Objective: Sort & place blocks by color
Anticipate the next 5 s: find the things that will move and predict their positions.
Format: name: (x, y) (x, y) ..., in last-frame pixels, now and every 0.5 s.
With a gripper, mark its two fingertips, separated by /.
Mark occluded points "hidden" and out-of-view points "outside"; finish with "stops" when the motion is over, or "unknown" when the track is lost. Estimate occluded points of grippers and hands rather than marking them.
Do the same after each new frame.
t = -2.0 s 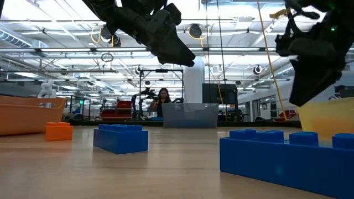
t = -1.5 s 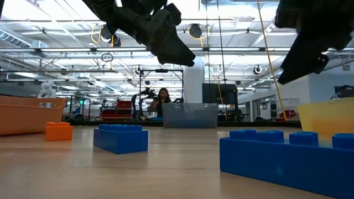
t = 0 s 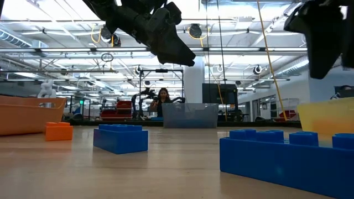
green block: hidden hidden hidden hidden hidden hidden hidden hidden hidden (317, 87) (250, 64)
robot's left gripper: (193, 63)/(194, 57) (193, 63)/(193, 57) (192, 65)/(192, 59) (192, 65)/(192, 59) (192, 65)/(192, 59) (192, 65)/(192, 58) (192, 64)/(192, 58) (193, 64)/(193, 57) (193, 64)/(193, 57) (198, 54)/(197, 47) (206, 33)/(204, 22)
robot's right gripper: (350, 67)/(320, 77) outside outside outside outside outside outside outside outside (320, 100)/(317, 102) (237, 70)/(236, 69)

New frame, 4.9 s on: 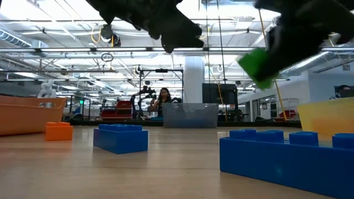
green block: (260, 69) (212, 46) (210, 43) (209, 41) (192, 43) (167, 48) (141, 53) (85, 74) (25, 78) (4, 104) hidden
robot's left gripper: (202, 42)/(199, 31) (207, 34)/(206, 25) (205, 38)/(203, 31) (205, 40)/(205, 32) (206, 37)/(206, 34) (193, 41)/(194, 37) (151, 43)/(152, 40) (88, 70)/(90, 72) (31, 74)/(32, 77) (13, 88)/(12, 98) (43, 87)/(43, 99)
robot's right gripper: (255, 79)/(252, 78) (207, 55)/(208, 55) (205, 52)/(206, 52) (201, 48)/(203, 49) (201, 48)/(203, 48) (201, 51)/(205, 52) (205, 56)/(209, 56) (202, 61)/(207, 59) (200, 62)/(205, 60) (199, 63)/(204, 62) (198, 64)/(203, 63)

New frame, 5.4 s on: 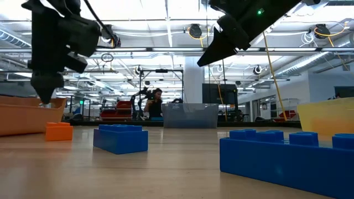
robot's left gripper: (45, 93)/(45, 103) (36, 91)/(38, 101) (63, 70)/(67, 76) (100, 51)/(102, 49) (110, 64)/(105, 51) (80, 85)/(61, 81) (75, 96)/(57, 95) (54, 113)/(38, 117) (46, 116)/(35, 122) (64, 101)/(54, 104) (1, 90)/outside
robot's right gripper: (199, 65)/(204, 64) (199, 64)/(204, 64) (199, 64)/(204, 63) (199, 64)/(204, 63) (201, 68)/(204, 68) (195, 65)/(199, 67) (191, 55)/(195, 60) (191, 54)/(194, 59) (190, 54)/(194, 58) (190, 53)/(194, 57) (194, 52)/(197, 56)

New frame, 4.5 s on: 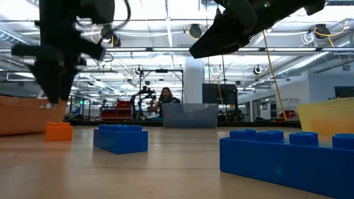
robot's left gripper: (64, 101)/(54, 104) (1, 90)/outside outside outside outside outside outside outside outside outside outside
robot's right gripper: (190, 53)/(194, 57) (194, 52)/(197, 56) (200, 57)/(202, 59) (200, 56)/(202, 59) (199, 53)/(200, 57) (199, 52)/(200, 56) (197, 50)/(199, 54) (197, 49)/(198, 54) (196, 46)/(197, 52) stops

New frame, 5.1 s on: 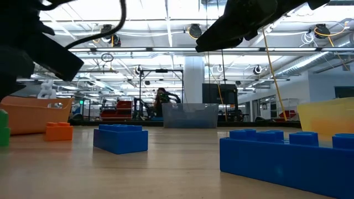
green block: (1, 129) (36, 60) (27, 77) hidden hidden hidden hidden hidden hidden hidden hidden
orange block: (59, 132) (59, 132) (59, 132) (59, 132) (59, 132) (68, 132) (84, 132) (88, 132) (91, 132) (114, 113) (148, 70)
robot's left gripper: outside (41, 67)/(40, 70) (21, 79)/(25, 84) (24, 81)/(34, 94) (73, 86)/(62, 85) (71, 112)/(43, 120) (90, 105)/(57, 115) (96, 110)/(54, 119) (103, 140)/(63, 150) (105, 140)/(91, 142) (152, 77)/(146, 67)
robot's right gripper: (197, 44)/(197, 50) (197, 44)/(197, 50) (198, 42)/(198, 49) (198, 42)/(198, 49) (199, 44)/(199, 51) (209, 52)/(208, 60) (218, 27)/(215, 41) (217, 27)/(215, 41) (214, 27)/(212, 40) (211, 24)/(208, 36) (201, 7)/(196, 10)

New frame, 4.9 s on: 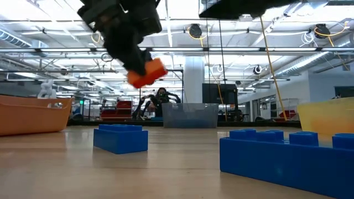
orange block: (147, 73) (150, 61) (163, 82) (216, 141) (220, 143) stops
long blue block: (290, 161) (290, 161) (291, 162) (297, 163) (304, 163) stops
robot's left gripper: (148, 82)/(142, 76) (154, 68)/(149, 56) (154, 70)/(147, 52) (144, 74)/(140, 66) (170, 69)/(167, 63) (191, 43)/(191, 37) (201, 17)/(202, 8) (192, 4)/outside (180, 13)/outside (109, 86)/(92, 79) (129, 95)/(97, 90)
robot's right gripper: (205, 13)/(200, 17) (182, 25)/(178, 22) (162, 53)/(161, 45) (175, 65)/(172, 61) (209, 45)/(205, 52) (213, 45)/(209, 56) (228, 73)/(224, 80) (244, 70)/(237, 76) (257, 60)/(244, 67) (280, 70)/(265, 78) (288, 66)/(270, 75)

